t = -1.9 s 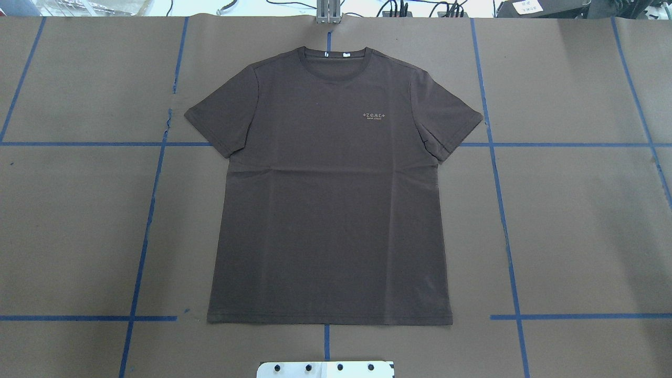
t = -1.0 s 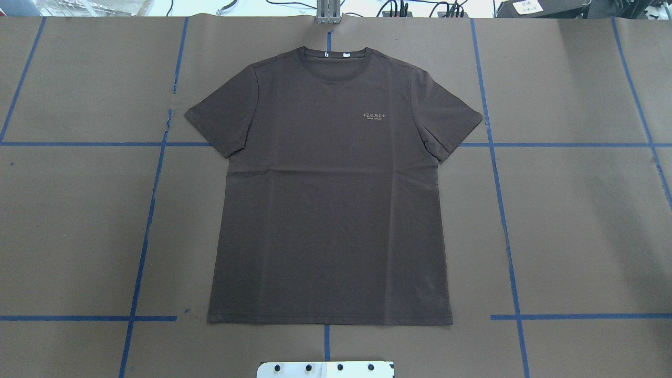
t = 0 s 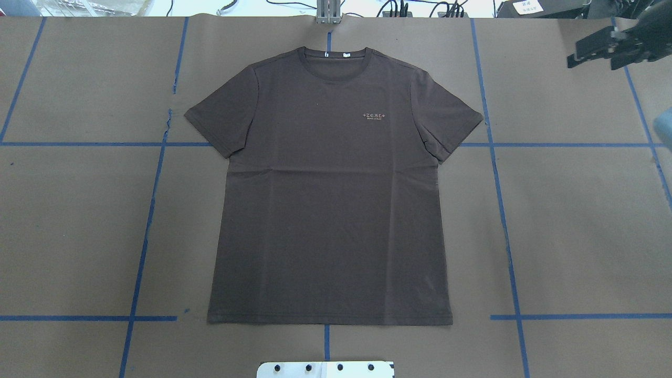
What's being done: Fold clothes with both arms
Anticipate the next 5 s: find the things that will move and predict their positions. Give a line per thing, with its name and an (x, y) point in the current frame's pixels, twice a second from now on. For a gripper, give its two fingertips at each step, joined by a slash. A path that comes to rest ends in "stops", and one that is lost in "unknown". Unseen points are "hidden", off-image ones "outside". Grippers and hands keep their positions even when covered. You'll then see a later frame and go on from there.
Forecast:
robot's right gripper: (572, 64)/(613, 65) (484, 77)/(514, 82) (473, 101)/(498, 103) (470, 112)/(492, 113) (469, 115)/(488, 116) (468, 117)/(486, 119) (469, 115)/(474, 115) (452, 102)/(452, 102) (411, 106)/(412, 106) (400, 108)/(400, 108) (385, 98)/(401, 101)

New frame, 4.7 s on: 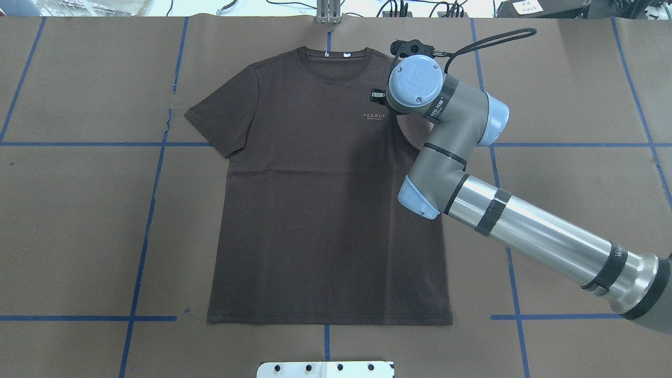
robot's left gripper: outside outside outside (75, 84)/(110, 92) (148, 89)/(171, 91) (169, 96)/(191, 97) (178, 108)/(199, 109) (186, 117)/(204, 118) (195, 116)/(200, 117) (213, 107)/(214, 107) (246, 103)/(247, 103)
robot's right gripper: (396, 105)/(397, 105) (379, 88)/(407, 93) (440, 64)/(480, 65) (580, 73)/(620, 67) (633, 90)/(671, 81) stops

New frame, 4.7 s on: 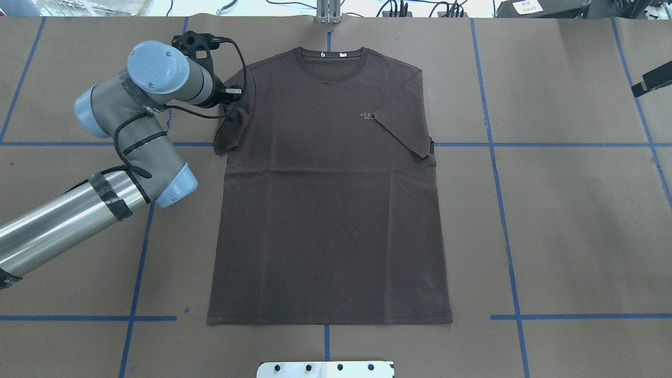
robot's left gripper: (229, 102)/(230, 102) (251, 106)/(252, 106) (248, 107)/(266, 107) (243, 113)/(281, 115) (238, 157)/(277, 159) (219, 233)/(258, 232) (211, 293)/(237, 289) (199, 311)/(226, 307) (201, 317)/(225, 314) (203, 320)/(225, 317) (210, 319)/(219, 318)
robot's right gripper: (636, 92)/outside (636, 92)/outside (633, 90)/outside (581, 107)/(621, 103) (490, 155)/(531, 161) (451, 242)/(492, 251) (443, 272)/(483, 281) stops

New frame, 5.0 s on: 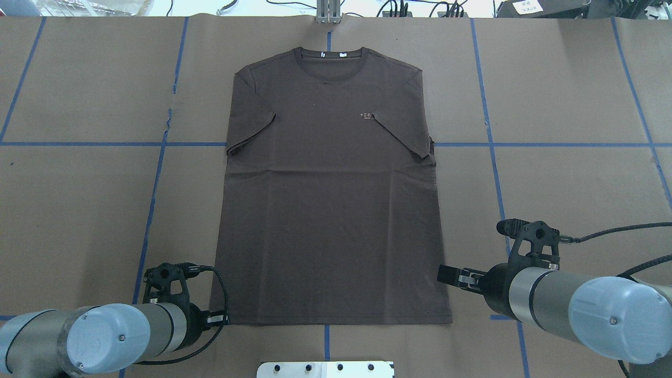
robot's right gripper: (443, 273)/(483, 282) (442, 273)/(483, 282) (442, 273)/(483, 282) (442, 273)/(483, 282) (442, 272)/(483, 282) (442, 273)/(483, 282) (437, 282)/(476, 292) (423, 293)/(451, 302) (429, 303)/(455, 309) (434, 309)/(459, 315) (440, 314)/(452, 317)

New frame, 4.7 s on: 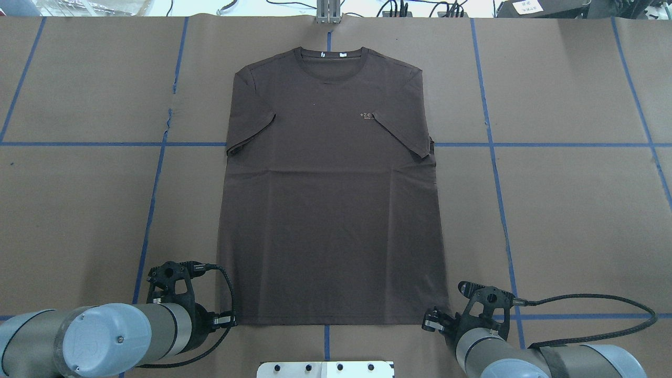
dark brown t-shirt: (330, 190) (330, 190) (330, 190) (330, 196) (331, 239) (330, 229) (328, 204) (326, 180) (327, 174) stops
robot's left gripper: (222, 320)/(223, 320) (222, 320)/(223, 320) (222, 319)/(223, 319) (222, 318)/(223, 318) (190, 344)/(190, 344) (177, 308)/(178, 308) (179, 207)/(179, 207) (190, 151)/(190, 151) (212, 125)/(212, 125) (220, 120)/(220, 120) (222, 123)/(222, 123)
robot's right gripper: (435, 311)/(458, 317) (440, 314)/(452, 317) (446, 313)/(446, 313) (454, 313)/(455, 313) (482, 331)/(483, 331) (488, 315)/(490, 315) (467, 238)/(468, 238) (457, 182)/(458, 183) (441, 148)/(441, 149) (429, 141)/(429, 141) (431, 141)/(432, 141)

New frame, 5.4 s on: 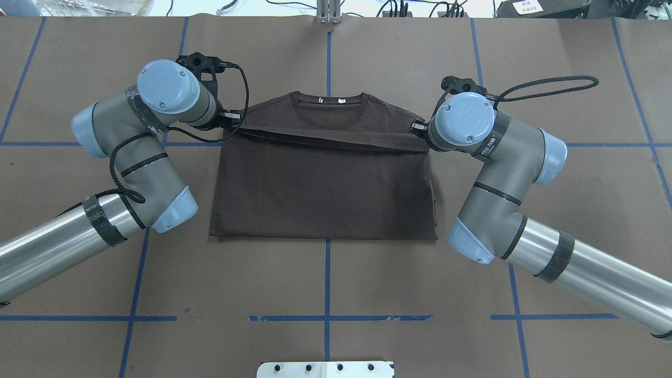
dark brown t-shirt: (326, 172) (326, 172) (326, 172) (326, 172) (326, 172) (326, 172) (326, 172) (322, 171) (297, 164) (279, 149) (260, 133)
robot's left gripper: (220, 124)/(223, 124) (198, 127)/(231, 131) (192, 192)/(229, 193) (210, 227)/(234, 225) (206, 231)/(229, 229) (207, 232)/(227, 230) (216, 233)/(222, 232) (215, 225)/(215, 225) (172, 168)/(173, 169) (164, 97)/(165, 97) (168, 72)/(171, 73)
robot's right gripper: (432, 140)/(436, 141) (420, 130)/(450, 138) (418, 130)/(456, 138) (419, 130)/(457, 138) (420, 130)/(458, 139) (420, 130)/(458, 139) (420, 131)/(458, 139) (420, 131)/(458, 139) (419, 131)/(457, 139) (416, 130)/(454, 139) (406, 135)/(445, 144)

